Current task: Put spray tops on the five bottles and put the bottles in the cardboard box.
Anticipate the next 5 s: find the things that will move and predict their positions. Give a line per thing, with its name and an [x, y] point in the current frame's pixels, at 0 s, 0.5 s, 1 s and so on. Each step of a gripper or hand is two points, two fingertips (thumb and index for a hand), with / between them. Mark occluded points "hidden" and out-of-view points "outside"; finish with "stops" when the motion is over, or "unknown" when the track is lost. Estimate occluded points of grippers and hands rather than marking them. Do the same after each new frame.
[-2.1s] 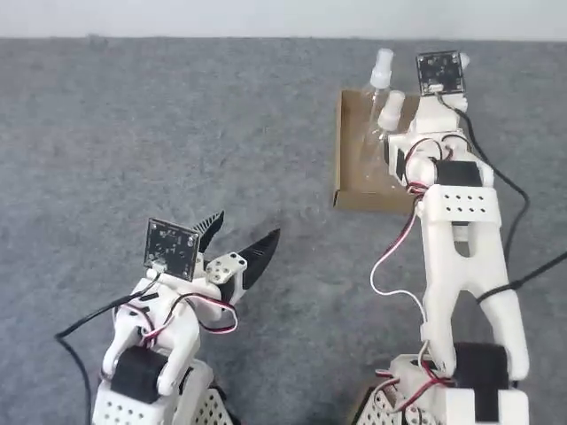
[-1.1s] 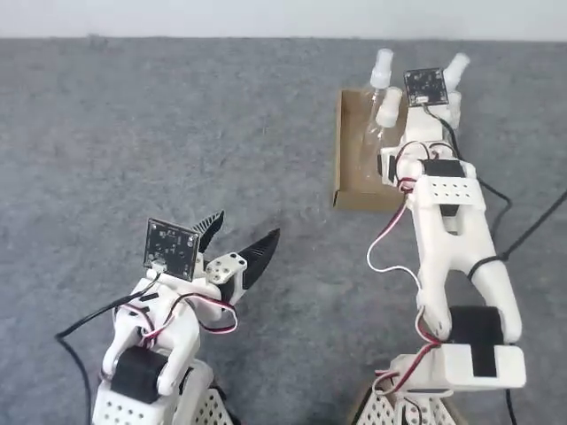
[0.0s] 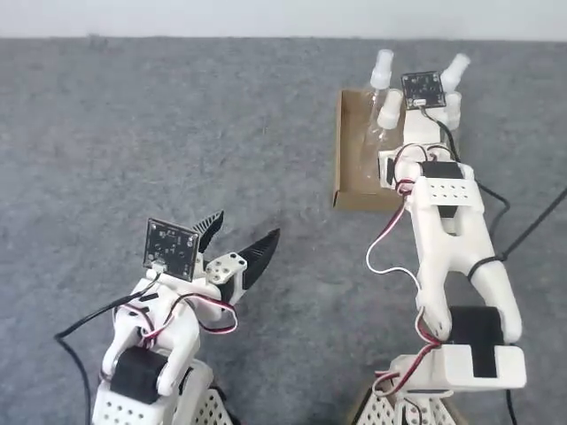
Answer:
left gripper: [224, 211]/[280, 228] [224, 211]/[280, 228] [224, 211]/[280, 228] [224, 211]/[280, 228] [213, 209]/[257, 221] [198, 218]/[218, 220] [203, 245]/[209, 244] [205, 264]/[211, 264] stops
right gripper: [406, 158]/[427, 158] [406, 158]/[427, 158] [403, 158]/[432, 158] [409, 155]/[440, 155] [413, 189]/[444, 188] [405, 252]/[434, 250] [396, 272]/[419, 270] [406, 284]/[419, 283] [422, 287]/[430, 287] [420, 292]/[428, 292] [419, 295]/[426, 295]

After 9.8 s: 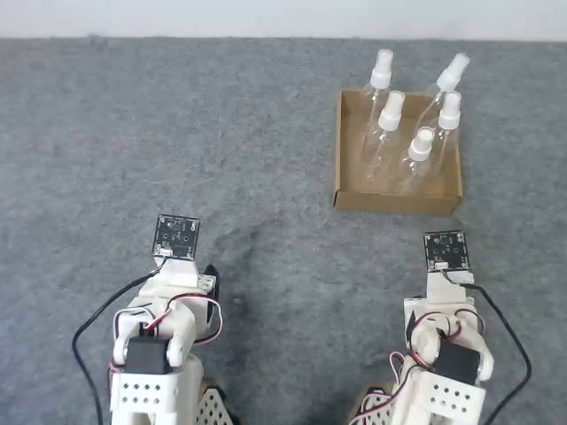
white spray top: [418, 153] [418, 153] [418, 153] [418, 153] [418, 153] [418, 153] [418, 153] [418, 153] [418, 153] [418, 153] [410, 125]
white spray top: [447, 124] [447, 124] [447, 124] [447, 124] [447, 124] [447, 124] [447, 124] [447, 124] [447, 124] [447, 124] [449, 108]
hand on the left: outside outside outside outside outside outside outside outside outside [531, 263]/[562, 204] [485, 198]/[497, 148]

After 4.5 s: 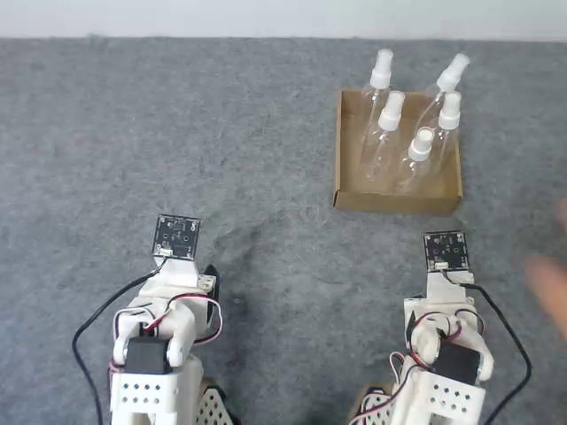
white spray top: [377, 87] hidden hidden hidden hidden [263, 233] stops
white spray top: [386, 125] hidden hidden hidden hidden [288, 259] stops
white spray top: [418, 153] [410, 125] [401, 98] [389, 90] [366, 166] [342, 242] hidden hidden [298, 267] stops
white spray top: [445, 86] [444, 81] [443, 76] [444, 73] [455, 73] [465, 74] [470, 77] [494, 74] [528, 156] hidden [523, 285]
white spray top: [447, 124] [449, 108] [451, 92] [454, 79] [465, 79] [476, 80] [478, 84] [508, 85] [527, 167] hidden [494, 254]
clear plastic bottle: [371, 119] hidden hidden hidden hidden hidden hidden hidden [336, 289] stops
clear plastic bottle: [377, 156] hidden hidden hidden hidden hidden hidden [360, 151] [360, 151] hidden hidden
clear plastic bottle: [411, 174] [405, 165] [400, 157] [395, 151] hidden hidden [399, 161] [394, 161] [403, 161] [416, 159] hidden
clear plastic bottle: [428, 115] [421, 112] [415, 109] [409, 107] [405, 111] [402, 115] [383, 119] hidden [353, 237] stops
clear plastic bottle: [441, 151] [438, 142] [434, 132] [433, 124] [438, 120] [444, 117] [442, 116] [479, 114] [500, 196] [474, 250] [470, 248]
hand on the left: [531, 263]/[562, 204] [485, 198]/[497, 148] [440, 133]/[432, 92] [402, 83]/[378, 50] [397, 94]/[368, 60] [392, 106]/[358, 71] [378, 107]/[350, 72] [377, 198]/[343, 149] [399, 168]/[373, 133] [411, 155]/[381, 108] [402, 148]/[387, 114]
hand on the right: outside outside outside [430, 77]/[432, 64] [447, 70]/[448, 55] [463, 63]/[464, 47] [468, 64]/[470, 46] [505, 49]/[504, 37] [525, 142]/[514, 127] [558, 170]/[554, 142] [520, 233]/[517, 213]

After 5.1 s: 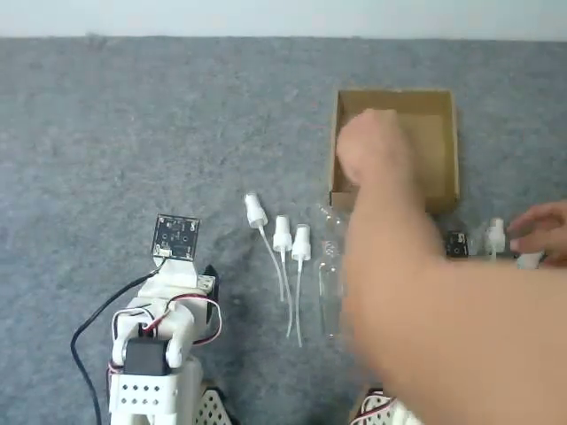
hand on the left: [400, 146]/[388, 115] [332, 212]/[288, 183] [443, 363]/[461, 314] outside outside outside outside outside outside outside outside
hand on the right: [513, 245]/[509, 228] [540, 245]/[532, 226] outside outside outside outside outside outside outside outside outside

